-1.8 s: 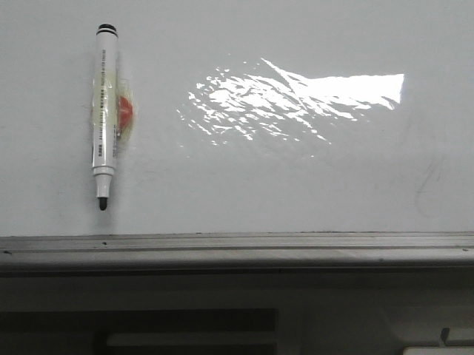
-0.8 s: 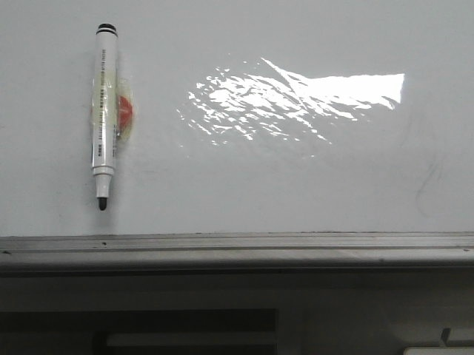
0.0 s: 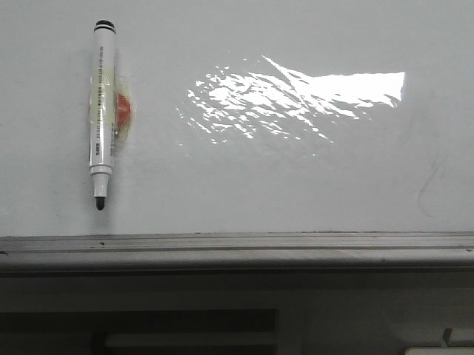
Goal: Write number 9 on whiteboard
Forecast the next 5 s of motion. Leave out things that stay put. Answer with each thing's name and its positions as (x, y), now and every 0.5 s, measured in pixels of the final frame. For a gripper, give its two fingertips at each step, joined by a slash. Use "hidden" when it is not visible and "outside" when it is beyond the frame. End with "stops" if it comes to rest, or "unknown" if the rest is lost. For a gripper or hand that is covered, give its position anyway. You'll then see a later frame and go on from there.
white marker with taped red magnet: (104, 116) (104, 116) (104, 116) (104, 116) (104, 116) (104, 116) (104, 116) (104, 116) (122, 114) (121, 62) (144, 65)
left gripper: outside outside outside outside (87, 123)/(70, 121) (125, 150)/(98, 145) (139, 142)/(107, 141) (136, 154)/(112, 149) (136, 164)/(117, 153) (108, 131)/(84, 100) (120, 141)/(97, 101)
right gripper: outside outside outside outside outside outside outside outside outside (398, 64)/(415, 63) (307, 76)/(332, 73)

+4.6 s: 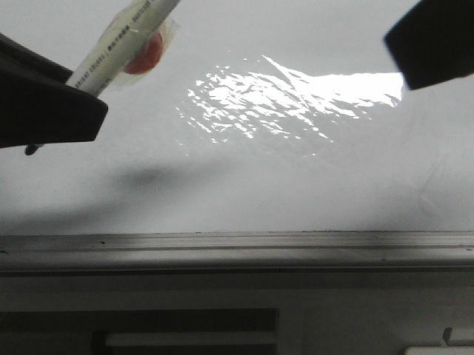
white marker with taped red magnet: (119, 49) (150, 69) (168, 84) (156, 102) (174, 122) (177, 122) (220, 73) (273, 12) (308, 12) (307, 43) (313, 73)
left gripper: (101, 122)/(76, 87) (125, 145)/(103, 105) (137, 168)/(116, 120) (117, 196)/(96, 143) (130, 212)/(112, 159) (132, 219)/(118, 157) outside outside outside outside outside
right gripper: (398, 64)/(415, 63) (285, 79)/(312, 75) (198, 89)/(235, 83) (197, 86)/(246, 80) (182, 89)/(231, 87) (187, 87)/(227, 88) outside outside outside outside (325, 32)/(354, 44)

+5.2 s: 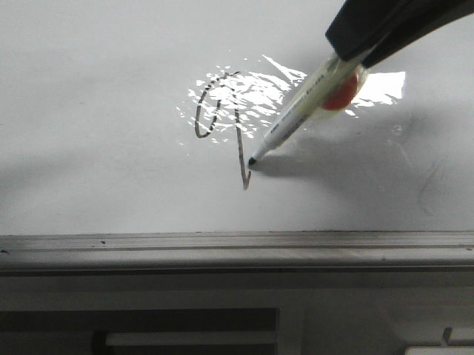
white marker with taped red magnet: (324, 83) (252, 94) (203, 100) (169, 102) (143, 107) (142, 119) (131, 104) (129, 105) (126, 104) stops
left gripper: outside (207, 153)/(182, 114) (193, 151)/(169, 119) (170, 149)/(147, 128) (154, 148)/(131, 136) (159, 150)/(134, 137) (154, 134)/(121, 121) (157, 127)/(116, 116) (144, 101)/(103, 110) (130, 77)/(90, 105) outside
right gripper: (335, 47)/(364, 59) (260, 54)/(298, 70) (217, 46)/(270, 70) (195, 28)/(268, 62) (178, 15)/(267, 57) (181, 21)/(270, 62) (184, 26)/(272, 67) (186, 29)/(274, 69) (215, 26)/(268, 51) (243, 22)/(261, 33) outside

